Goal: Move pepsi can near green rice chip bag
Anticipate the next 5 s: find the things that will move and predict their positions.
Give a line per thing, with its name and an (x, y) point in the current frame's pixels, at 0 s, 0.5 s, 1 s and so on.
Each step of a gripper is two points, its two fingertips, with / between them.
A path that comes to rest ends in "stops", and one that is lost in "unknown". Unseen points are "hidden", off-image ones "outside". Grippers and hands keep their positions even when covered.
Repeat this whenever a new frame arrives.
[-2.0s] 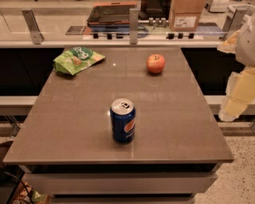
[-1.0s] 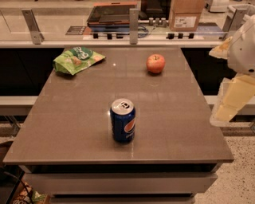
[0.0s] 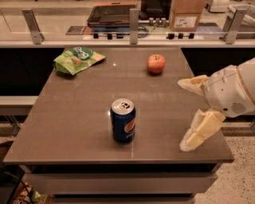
blue pepsi can: (123, 121) (123, 121) (123, 121) (123, 121) (123, 121) (123, 121) (123, 121) (123, 121) (122, 120) (120, 119) (120, 112)
robot gripper: (183, 149)/(178, 82) (169, 147)/(164, 83) (155, 145)/(150, 83) (147, 144)/(142, 85) (139, 144)/(134, 87) (133, 148)/(137, 91) (121, 141)/(133, 94) (118, 128)/(127, 102) (117, 126)/(126, 102) (116, 124)/(124, 101) (115, 116)/(124, 94)

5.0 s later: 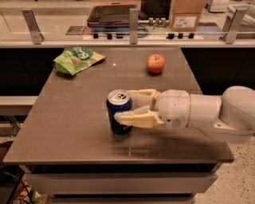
blue pepsi can: (120, 112) (120, 89) (118, 64) (111, 48) (108, 42) (107, 42) (107, 48) (103, 51) (102, 52) (101, 54) (100, 56)
robot gripper: (115, 116)/(124, 94) (115, 90)/(124, 73) (112, 63)/(122, 49) (104, 46)/(115, 34) (100, 40)/(111, 29) (99, 40)/(109, 29) (100, 47)/(110, 37) (97, 49)/(107, 40) (95, 51)/(105, 42) (94, 52)/(104, 43) (93, 54)/(103, 45)

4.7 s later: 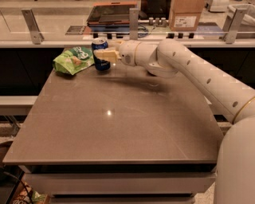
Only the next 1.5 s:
robot gripper: (94, 53)/(104, 43) (93, 54)/(103, 46) (91, 58)/(106, 44) (88, 63)/(112, 40)

